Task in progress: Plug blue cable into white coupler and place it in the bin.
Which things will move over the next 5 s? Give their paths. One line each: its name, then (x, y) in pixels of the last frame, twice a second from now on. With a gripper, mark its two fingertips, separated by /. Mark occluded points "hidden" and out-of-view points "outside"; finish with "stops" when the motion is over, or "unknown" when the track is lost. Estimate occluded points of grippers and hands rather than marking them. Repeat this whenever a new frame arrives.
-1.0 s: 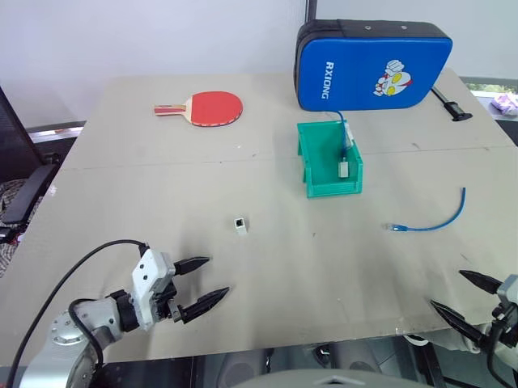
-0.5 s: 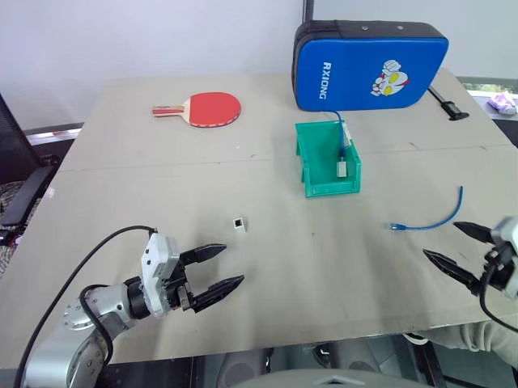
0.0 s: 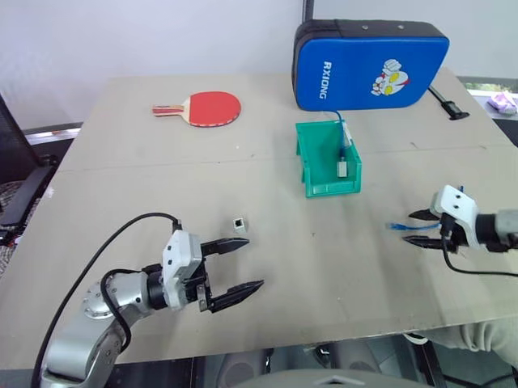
blue network cable: (437, 221) (431, 224) (366, 234) (372, 236) (372, 236) (372, 234) (376, 199) (400, 155) (399, 159) (397, 158) (389, 164)
left gripper: (250, 241)/(265, 281) (261, 231)/(277, 270) (270, 222)/(284, 260) (299, 221)/(306, 260) (318, 222)/(321, 255) (323, 237)/(325, 242) (326, 209)/(328, 217) (338, 177)/(337, 186) (338, 179)/(341, 187) (333, 182)/(336, 195) (229, 195)/(244, 218)
right gripper: (408, 215)/(401, 238) (388, 223)/(387, 230) (325, 237)/(324, 246) (373, 242)/(361, 281) (407, 268)/(384, 303) (415, 253)/(382, 287) (382, 218)/(359, 232) (337, 180)/(334, 185) (342, 170)/(339, 175) (341, 175)/(338, 181) (339, 185)/(337, 190)

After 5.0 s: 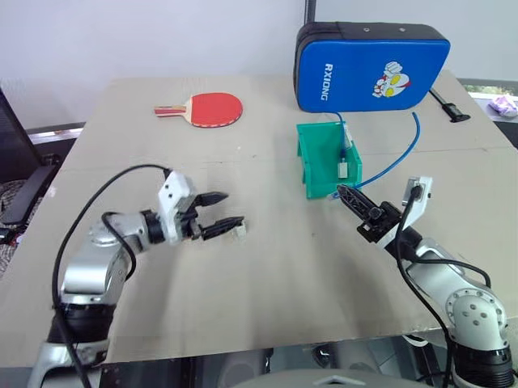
blue network cable: (389, 164) (383, 164) (372, 165) (321, 154) (317, 163) (317, 162) (319, 160) (309, 157) (308, 157) (304, 157) (316, 160)
white coupler: (240, 226) (240, 226) (250, 226) (293, 221) (296, 219) (300, 216) (301, 215) (306, 212) (308, 213) (306, 213) hidden
left gripper: (229, 195)/(244, 218) (233, 217)/(246, 242) (253, 224)/(258, 234) (295, 218)/(299, 230) (298, 216)/(302, 226) (301, 213)/(306, 222) (302, 212)/(307, 221) (308, 209)/(312, 217) (308, 209)/(313, 218) (307, 204)/(315, 222) (292, 200)/(312, 226)
right gripper: (339, 185)/(337, 190) (335, 186)/(333, 191) (326, 193)/(323, 197) (295, 194)/(292, 199) (297, 202)/(294, 206) (299, 200)/(296, 203) (302, 198)/(299, 201) (303, 196)/(300, 201) (304, 198)/(301, 203) (301, 200)/(298, 204) (303, 204)/(301, 209)

